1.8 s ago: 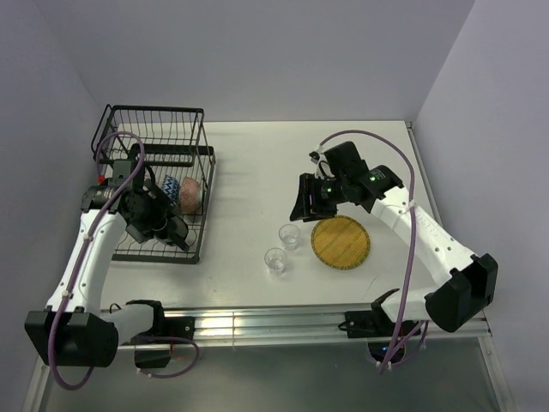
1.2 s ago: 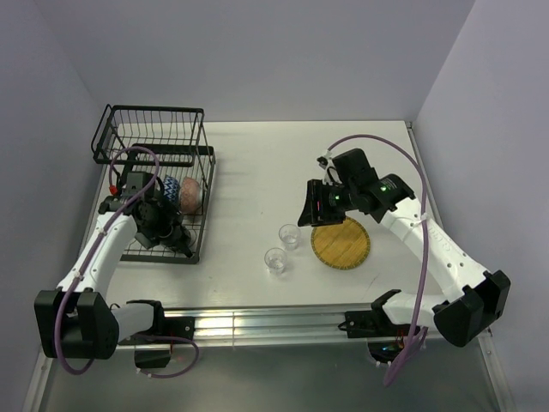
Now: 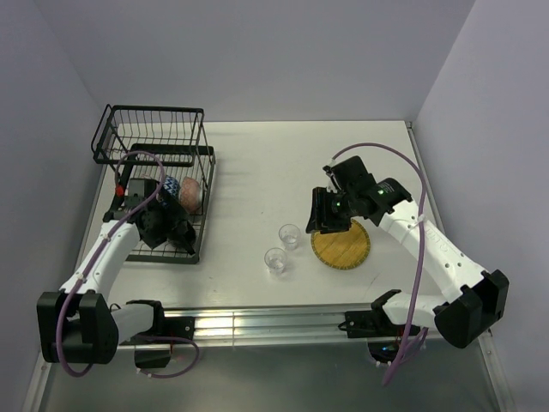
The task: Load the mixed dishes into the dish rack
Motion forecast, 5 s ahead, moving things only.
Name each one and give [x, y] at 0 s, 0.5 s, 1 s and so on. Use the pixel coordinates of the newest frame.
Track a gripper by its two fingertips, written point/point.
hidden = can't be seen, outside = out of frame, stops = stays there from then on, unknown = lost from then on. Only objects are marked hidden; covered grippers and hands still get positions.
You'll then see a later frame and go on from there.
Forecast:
clear drinking glass: [290, 236] [290, 236] [290, 236] [290, 236] [290, 236] [288, 233] [259, 200] [235, 186] [228, 177] [230, 161] [151, 126]
robot's left gripper: [165, 239]/[186, 218] [166, 243]/[188, 222] [166, 242]/[187, 220] [161, 240]/[182, 217] [158, 238]/[179, 215] [170, 228]/[187, 207] [198, 193]/[207, 178] [219, 189]/[222, 175] [225, 182]/[225, 173] [227, 167]/[227, 158] [135, 113]/[142, 98]
robot's right gripper: [308, 230]/[320, 231] [306, 230]/[319, 231] [303, 229]/[316, 230] [304, 233]/[317, 234] [298, 236]/[310, 237] [296, 236]/[296, 236] [268, 201]/[268, 201] [243, 191]/[243, 191] [234, 186]/[234, 186] [240, 163]/[245, 179] [284, 175]/[296, 188]

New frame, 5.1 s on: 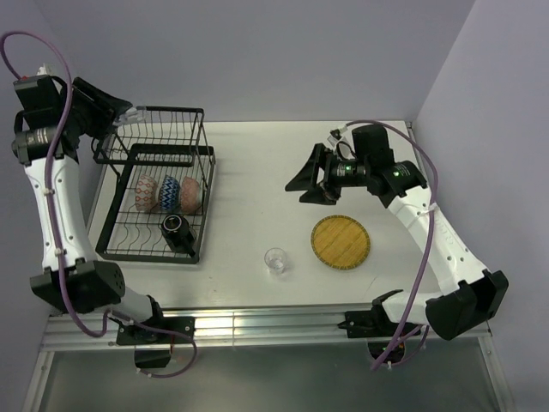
clear drinking glass: [126, 116] [117, 126] [118, 134] stops
clear drinking glass: [275, 260] [275, 260] [275, 260] [275, 260] [275, 260] [276, 260] [276, 256] [257, 197] [257, 180] [257, 167] [251, 164]
robot's left gripper: [121, 119]/[129, 104] [109, 127]/[121, 113] [112, 138]/[126, 126] [109, 144]/[130, 127] [108, 142]/[132, 121] [113, 119]/[131, 91] [152, 177]/[167, 155] [214, 192]/[218, 178] [240, 188]/[244, 177] [242, 174]/[248, 168] [236, 170]/[248, 163]
robot's right gripper: [287, 187]/[299, 198] [288, 204]/[301, 213] [290, 210]/[304, 218] [292, 216]/[307, 223] [292, 231]/[310, 234] [285, 251]/[303, 251] [286, 263]/[286, 263] [262, 203]/[262, 203] [251, 190]/[251, 191] [253, 178]/[253, 179] [246, 175]/[246, 176]

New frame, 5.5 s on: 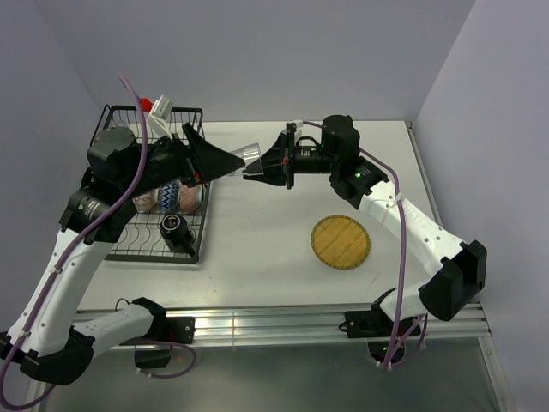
clear drinking glass: [244, 161] [240, 162] [241, 162] [241, 170] [241, 178] [241, 179] [233, 173] [197, 149] [150, 123] [143, 122] [141, 130]
robot's left gripper: [231, 166]/[246, 161] [223, 166]/[244, 159] [233, 163]/[248, 160] [242, 172]/[251, 171] [240, 180]/[250, 177] [240, 181]/[248, 179] [236, 181]/[241, 178] [192, 152]/[199, 140] [145, 133]/[158, 118] [141, 129]/[155, 115] [136, 137]/[151, 123]
robot's right gripper: [241, 173]/[241, 174] [237, 175]/[237, 177] [235, 175]/[235, 177] [235, 185]/[235, 187] [237, 190]/[238, 191] [237, 190]/[238, 192] [236, 172]/[240, 192] [265, 167]/[267, 185] [278, 191]/[286, 204] [281, 201]/[289, 214] [281, 202]/[289, 214]

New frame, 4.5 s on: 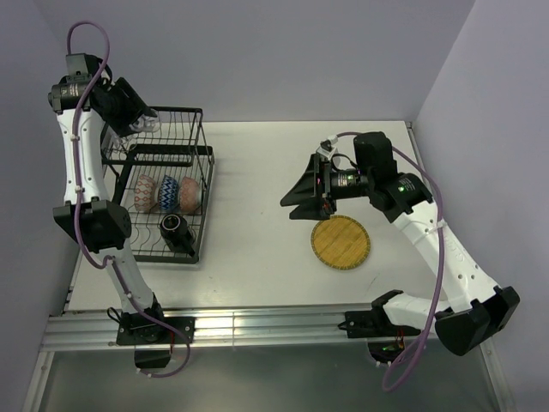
clear drinking glass: [143, 122] [141, 130] [144, 137] stops
round woven bamboo plate: [341, 242] [341, 242] [341, 242] [341, 242] [341, 242] [341, 242] [341, 242] [336, 246] [305, 272] stops
robot's left gripper: [141, 129]/[155, 115] [136, 137]/[151, 123] [133, 144]/[152, 127] [131, 146]/[154, 125] [122, 135]/[145, 112] [209, 164]/[234, 148] [284, 202]/[310, 194] [287, 206]/[313, 202] [286, 210]/[312, 209] [270, 242]/[296, 242] [266, 275]/[288, 273]
robot's right gripper: [281, 201]/[289, 214] [281, 202]/[289, 214] [282, 200]/[290, 212] [282, 200]/[290, 213] [299, 202]/[311, 214] [330, 256]/[344, 270] [337, 268]/[349, 282] [337, 262]/[343, 270] [343, 260]/[343, 260] [329, 258]/[340, 269] [319, 280]/[329, 290]

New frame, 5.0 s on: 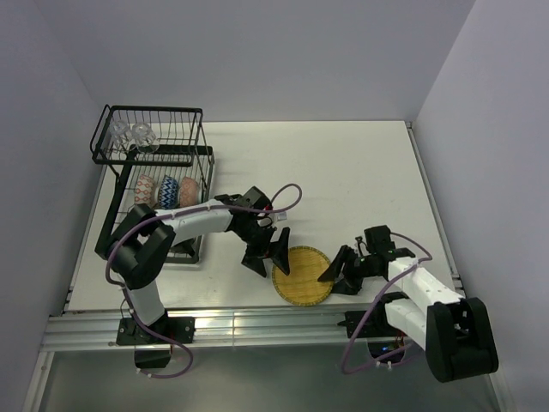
round woven bamboo plate: [303, 276] [301, 268] [304, 253] [309, 231] [294, 219] [285, 220] [283, 220] hidden [190, 80] [194, 98] [158, 107]
robot's left gripper: [266, 275]/[288, 273] [271, 281]/[290, 278] [269, 270]/[291, 271] [270, 213]/[295, 231] [262, 216]/[283, 245] [278, 232]/[292, 263] [282, 234]/[283, 237] [268, 230]/[268, 232] [234, 117]/[236, 118] [195, 113]/[196, 113] [160, 114]/[162, 114]
robot's right gripper: [319, 280]/[329, 290] [312, 278]/[312, 278] [321, 256]/[322, 256] [321, 234]/[322, 235] [305, 228]/[306, 229] [295, 227]/[296, 229] [295, 227]/[296, 229] [286, 199]/[302, 217] [300, 207]/[315, 223] [301, 215]/[316, 230] [314, 222]/[330, 235]

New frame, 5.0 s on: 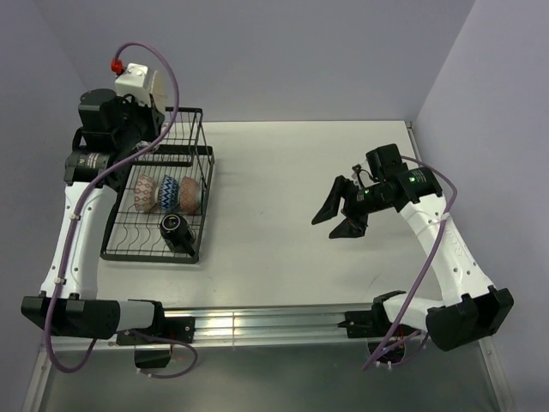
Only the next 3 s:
round woven bamboo plate: [158, 106] [166, 114] [168, 118] [169, 123] stops
robot's left gripper: [162, 115]/[163, 115] [169, 119]/[170, 120] [172, 124]/[173, 124] [173, 130]/[174, 130] [168, 132]/[183, 133] [160, 131]/[188, 132] [151, 117]/[181, 116]

